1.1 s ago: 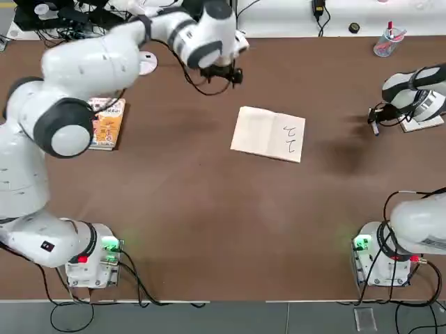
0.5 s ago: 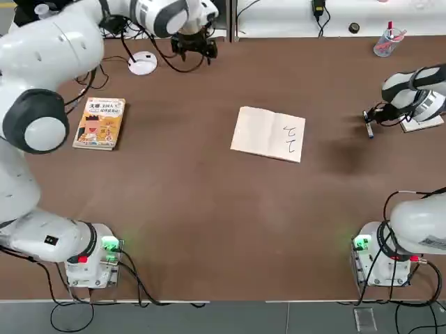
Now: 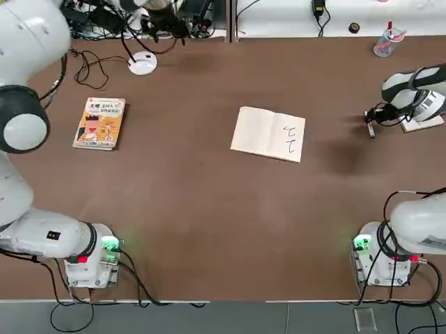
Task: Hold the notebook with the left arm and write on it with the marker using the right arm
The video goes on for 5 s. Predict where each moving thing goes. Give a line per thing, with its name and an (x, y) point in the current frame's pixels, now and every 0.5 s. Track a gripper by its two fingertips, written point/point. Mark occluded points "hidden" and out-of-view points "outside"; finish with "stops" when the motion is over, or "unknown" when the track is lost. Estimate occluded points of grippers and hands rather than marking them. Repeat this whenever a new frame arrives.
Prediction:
left gripper: (156, 42)/(184, 45) (118, 31)/(148, 29) (87, 31)/(118, 32) (70, 31)/(103, 30) (56, 30)/(89, 28) (53, 29)/(86, 28) (49, 35)/(82, 38) (47, 43)/(79, 46) (45, 44)/(77, 47) (39, 40)/(72, 43) (36, 42)/(69, 43)
right gripper: (365, 122)/(373, 121) (361, 113)/(371, 114) (351, 95)/(367, 95) (366, 64)/(389, 63) (384, 38)/(414, 35) (402, 20)/(438, 17) (407, 19)/(444, 16) (405, 19)/(442, 16) (403, 18)/(440, 15) (401, 17)/(436, 15) (399, 18)/(435, 16)

